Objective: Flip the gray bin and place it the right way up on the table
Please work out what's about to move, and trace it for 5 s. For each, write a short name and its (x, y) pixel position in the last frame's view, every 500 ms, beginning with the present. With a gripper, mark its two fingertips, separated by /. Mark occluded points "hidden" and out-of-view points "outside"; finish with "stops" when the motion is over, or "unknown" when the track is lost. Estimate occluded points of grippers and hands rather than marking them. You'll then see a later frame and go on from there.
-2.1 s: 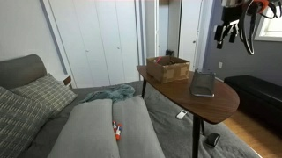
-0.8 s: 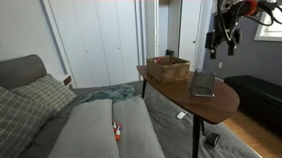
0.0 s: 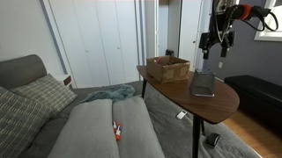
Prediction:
gray mesh bin: (203, 83) (203, 83) (203, 83) (203, 83) (203, 83) (205, 82) (209, 79) (212, 78) (205, 82) (202, 83) (204, 86)
gripper: (223, 57)/(206, 59) (218, 59)/(201, 61) (218, 67)/(199, 68) (217, 71)/(198, 72) (215, 75)/(196, 76) (214, 77)/(198, 78) (220, 73)/(203, 71) (227, 74)/(209, 69) (219, 79)/(202, 72) (216, 80)/(200, 73) (219, 81)/(202, 74)

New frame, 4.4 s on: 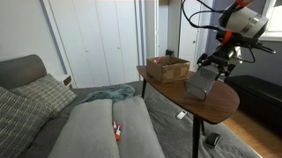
gray mesh bin: (202, 82) (204, 85) (206, 89) (207, 89) (207, 89) (207, 89) (207, 89) (207, 89) (207, 89) (202, 84) (200, 83)
gripper: (216, 80)/(200, 73) (218, 81)/(202, 74) (218, 79)/(200, 71) (219, 71)/(198, 65) (225, 67)/(200, 66) (230, 69)/(206, 72) (227, 72)/(205, 77) (220, 74)/(203, 83) (213, 77)/(203, 84) (209, 75)/(207, 77) (209, 78)/(208, 78)

